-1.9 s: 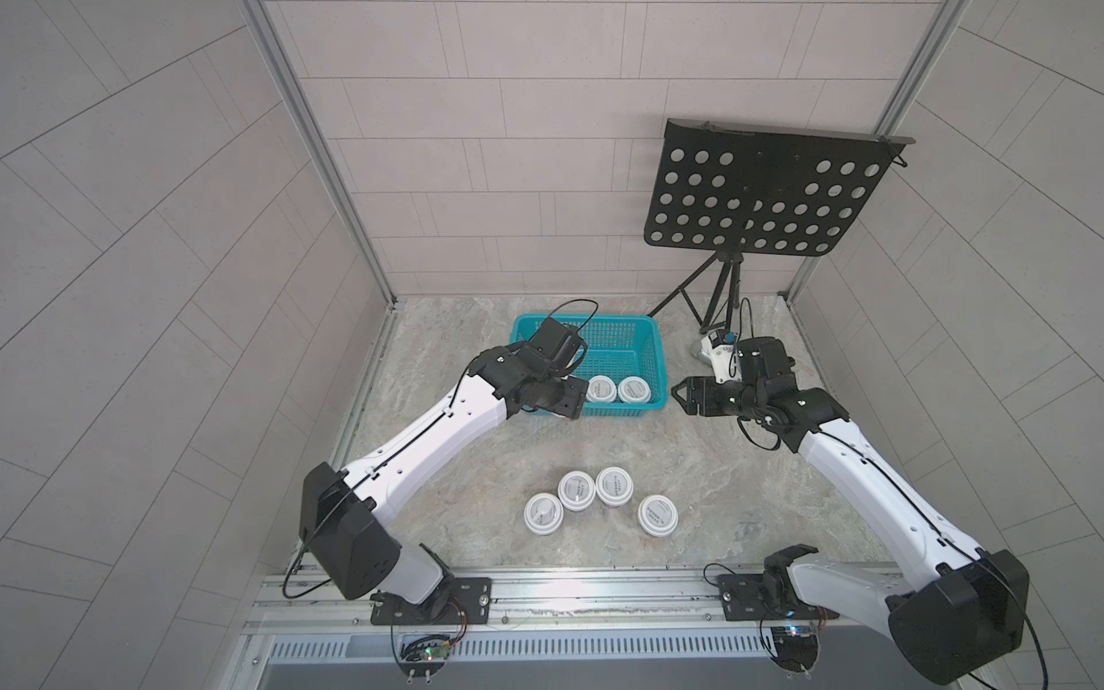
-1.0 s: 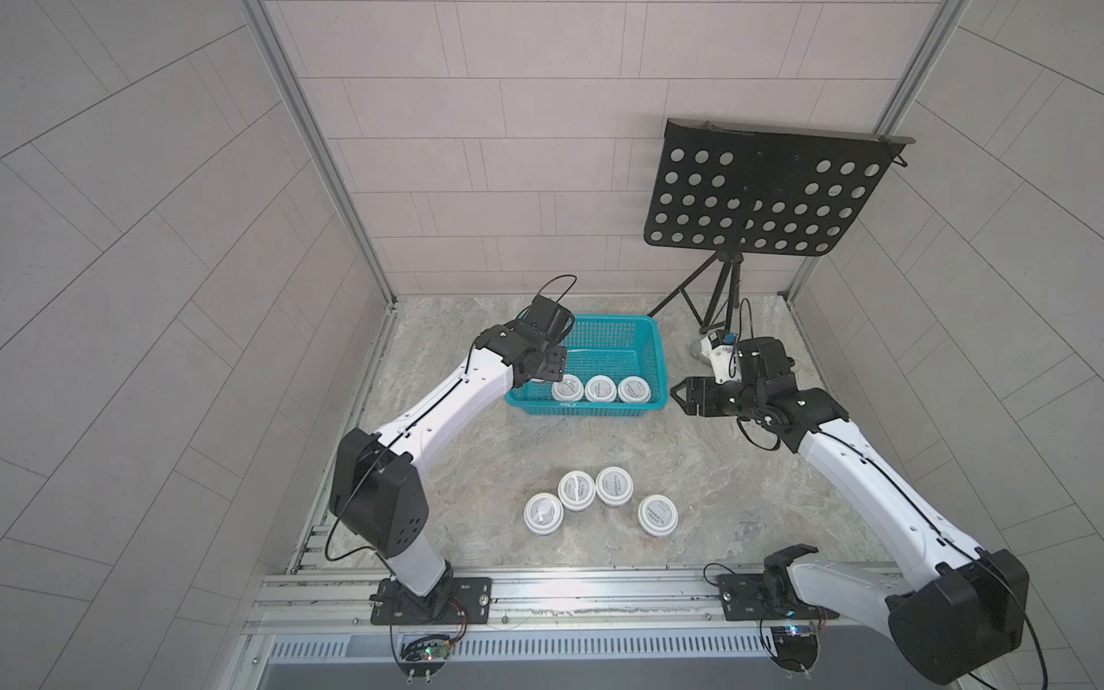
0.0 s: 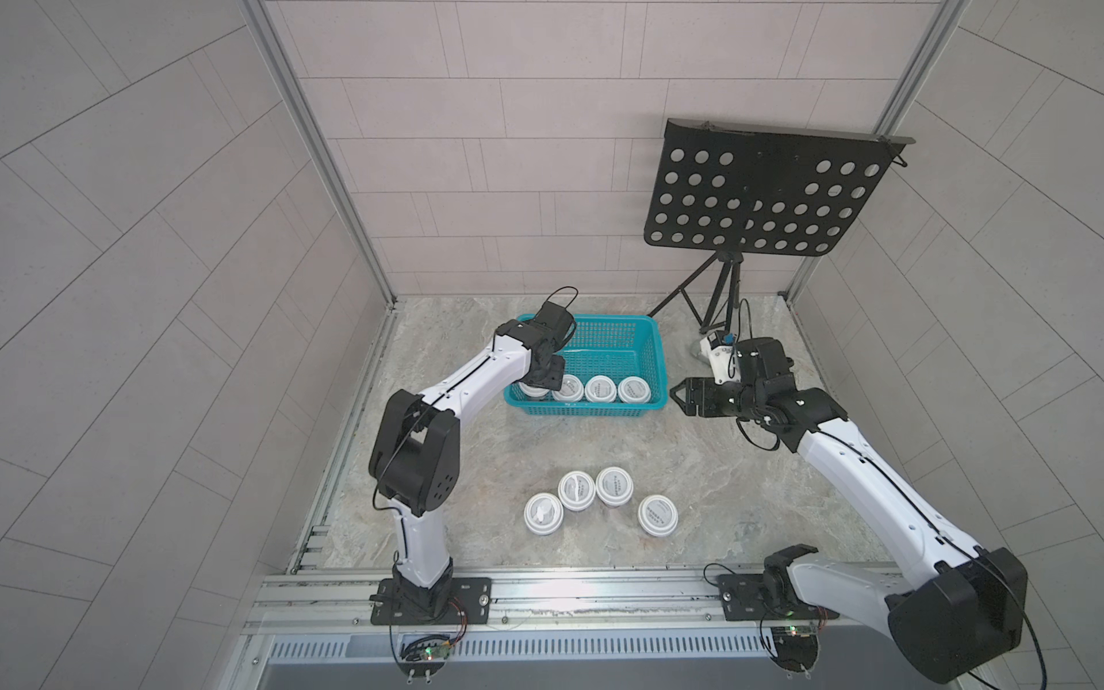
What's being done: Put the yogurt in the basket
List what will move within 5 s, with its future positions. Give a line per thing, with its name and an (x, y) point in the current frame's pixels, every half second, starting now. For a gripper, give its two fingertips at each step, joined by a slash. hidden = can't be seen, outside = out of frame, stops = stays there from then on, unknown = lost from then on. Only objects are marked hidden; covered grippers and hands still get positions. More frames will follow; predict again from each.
left gripper: (545, 397)/(552, 369) (545, 400)/(552, 373) (546, 402)/(553, 372) (547, 404)/(554, 371) (547, 391)/(551, 359) (525, 404)/(525, 370) (511, 420)/(508, 382) stops
right gripper: (671, 392)/(685, 414) (671, 393)/(683, 416) (670, 393)/(683, 416) (669, 393)/(683, 416) (666, 399)/(681, 421) (645, 426)/(665, 447) (618, 461)/(641, 482) (602, 479)/(628, 501) stops

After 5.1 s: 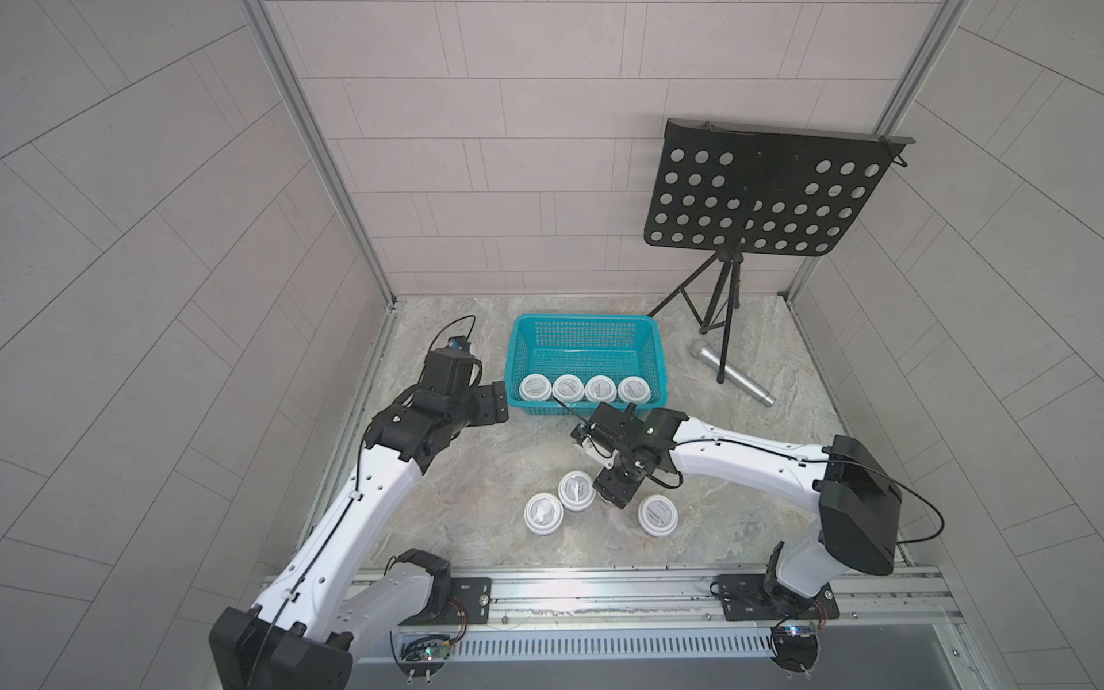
teal plastic basket: (586, 364) (586, 364) (586, 364) (586, 364) (586, 364) (586, 364) (586, 364) (584, 363) (583, 371) (594, 380) (597, 384)
white yogurt cup: (535, 390) (535, 390) (535, 390) (535, 390) (535, 390) (535, 390) (535, 390) (535, 392) (535, 403) (541, 410) (543, 414)
white yogurt cup: (568, 390) (568, 390) (568, 390) (568, 390) (568, 390) (568, 390) (568, 390) (569, 390) (569, 398) (575, 408) (578, 412)
white yogurt cup: (600, 390) (600, 390) (600, 390) (600, 390) (600, 390) (600, 390) (600, 390) (602, 386) (602, 393) (609, 404) (614, 410)
white yogurt cup: hidden hidden hidden (643, 454) (656, 443) (666, 440) (663, 439) (650, 424) (638, 405) (637, 383) (638, 368)
left gripper: (507, 423)/(504, 383) (507, 423)/(504, 383) (509, 422)/(506, 383) (511, 413)/(507, 377) (512, 388)/(507, 361) (519, 383)/(514, 366) (519, 382)/(512, 371) (518, 386)/(511, 376) (516, 397)/(509, 386) (522, 403)/(515, 393) (526, 407)/(517, 396)
right gripper: (595, 483)/(623, 505) (597, 481)/(623, 504) (614, 462)/(637, 485) (631, 444)/(651, 469) (647, 431)/(664, 457) (657, 426)/(673, 454) (657, 425)/(672, 453) (647, 410)/(664, 437) (636, 392)/(655, 419) (632, 370)/(648, 396) (627, 355)/(642, 380)

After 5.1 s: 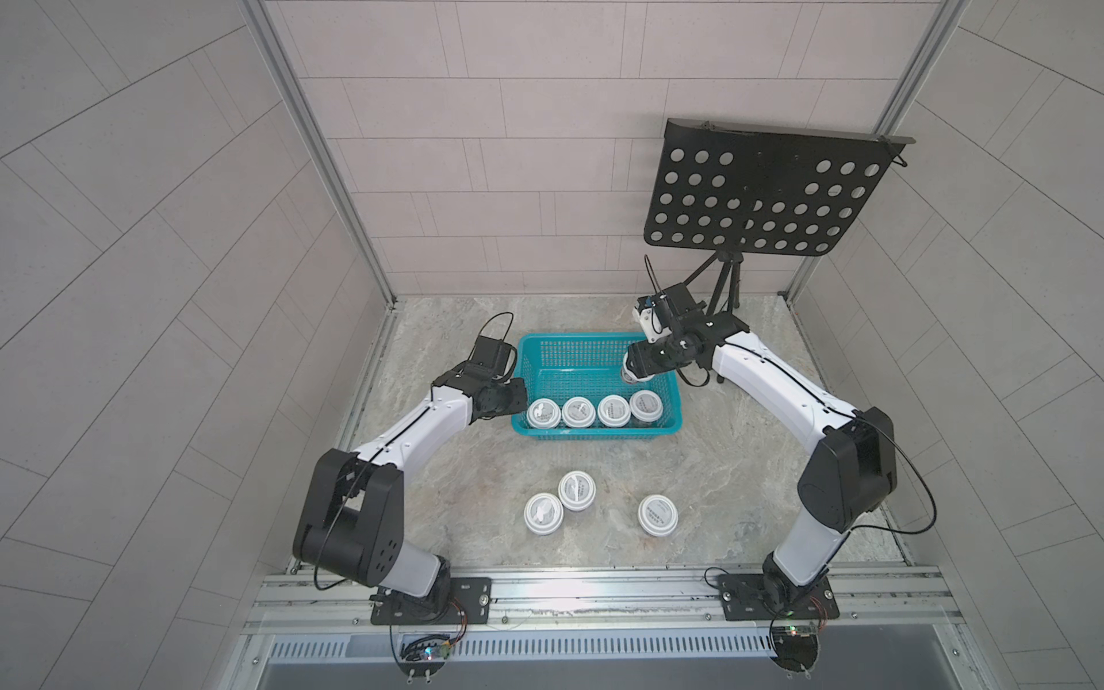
left gripper: (526, 407)/(518, 397) (526, 408)/(518, 398) (526, 409)/(519, 398) (526, 409)/(519, 398) (526, 418)/(524, 392) (523, 424)/(523, 393) (523, 420)/(521, 387) (521, 424)/(521, 390) (548, 474)/(560, 438) (569, 508)/(590, 475) (578, 516)/(601, 484)
right gripper: (626, 354)/(642, 378) (624, 353)/(640, 377) (623, 352)/(638, 376) (623, 354)/(638, 378) (619, 352)/(635, 378) (618, 350)/(633, 378) (622, 339)/(633, 365) (647, 369)/(659, 396) (665, 390)/(677, 416) (672, 394)/(684, 420) (673, 395)/(685, 420)

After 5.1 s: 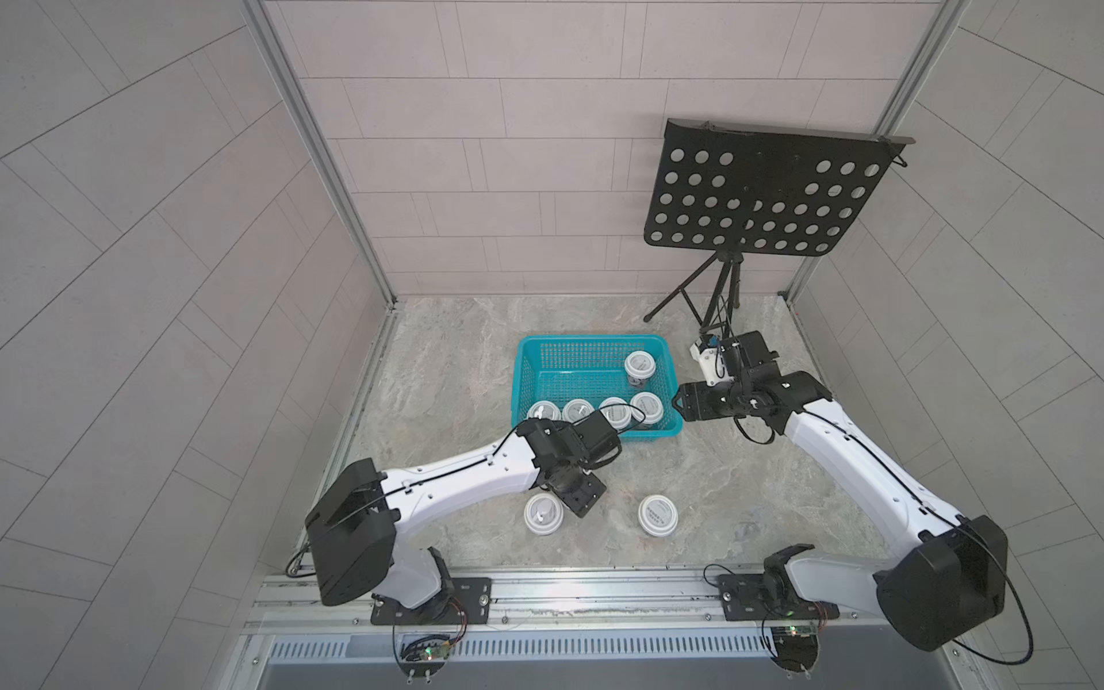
left gripper: (580, 516)/(602, 485) (580, 516)/(604, 485) (580, 515)/(604, 485) (581, 514)/(604, 485) (581, 512)/(602, 485) (581, 511)/(602, 483) (581, 509)/(602, 481) (585, 507)/(607, 478) (586, 474)/(604, 443) (586, 441)/(601, 409) (592, 400)/(603, 369)

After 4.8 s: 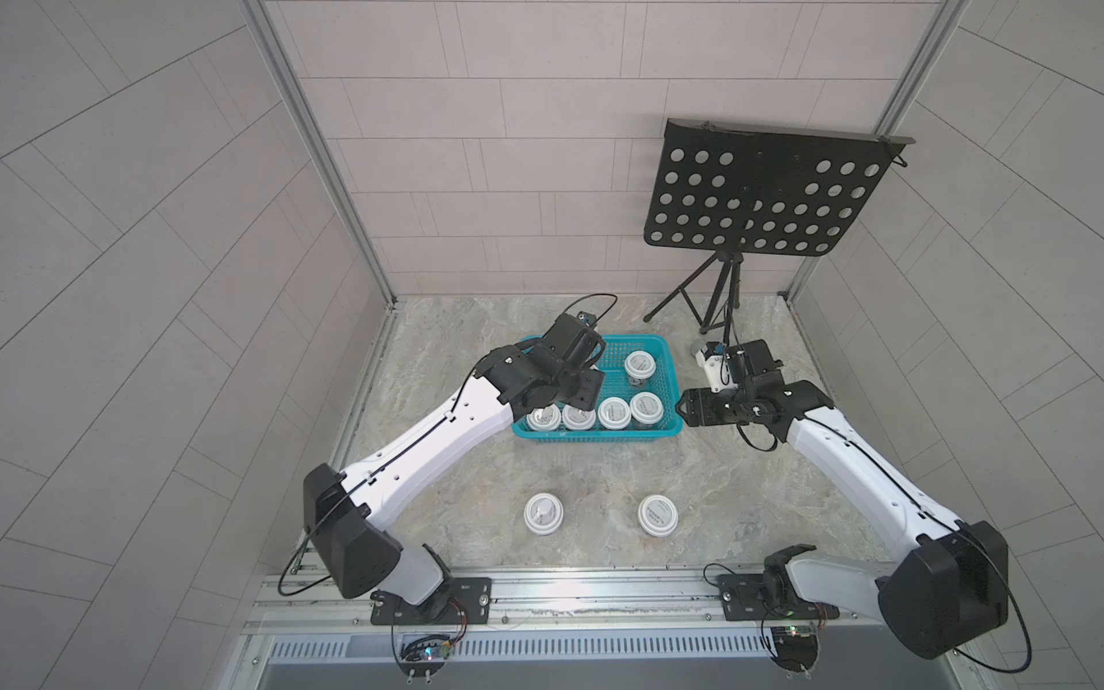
left gripper: (585, 411)/(597, 378) (604, 385)/(612, 355) (607, 381)/(616, 352) (609, 378)/(618, 350) (613, 379)/(621, 352) (616, 379)/(624, 354) (620, 380)/(629, 353) (614, 383)/(624, 353) (580, 393)/(586, 359) (549, 408)/(553, 370) (524, 430)/(526, 389)
right gripper: (676, 402)/(688, 426) (678, 393)/(690, 416) (671, 398)/(680, 411) (669, 400)/(678, 411) (668, 403)/(677, 412) (668, 405)/(676, 414) (666, 405)/(677, 415) (667, 406)/(679, 421) (672, 420)/(686, 440) (668, 446)/(684, 470) (650, 491)/(670, 517)

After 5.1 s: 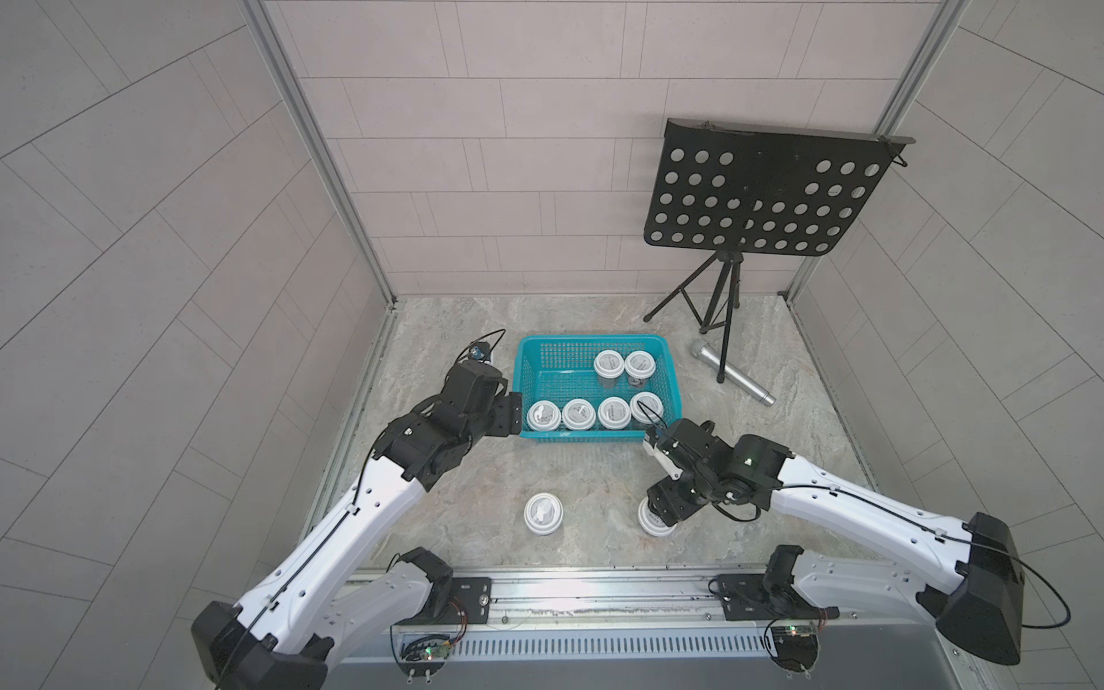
white yogurt cup: (657, 514) (657, 514) (657, 514) (657, 514) hidden hidden (646, 500) (625, 464) (602, 421) (582, 385) (577, 367)
right gripper: (647, 500)/(668, 526) (640, 510)/(663, 538) (635, 512)/(662, 541) (636, 510)/(662, 540) (635, 509)/(659, 538) (634, 506)/(657, 535) (629, 494)/(653, 525) (615, 460)/(637, 489) (594, 412)/(615, 439) (573, 373)/(591, 398) (565, 355)/(581, 379)

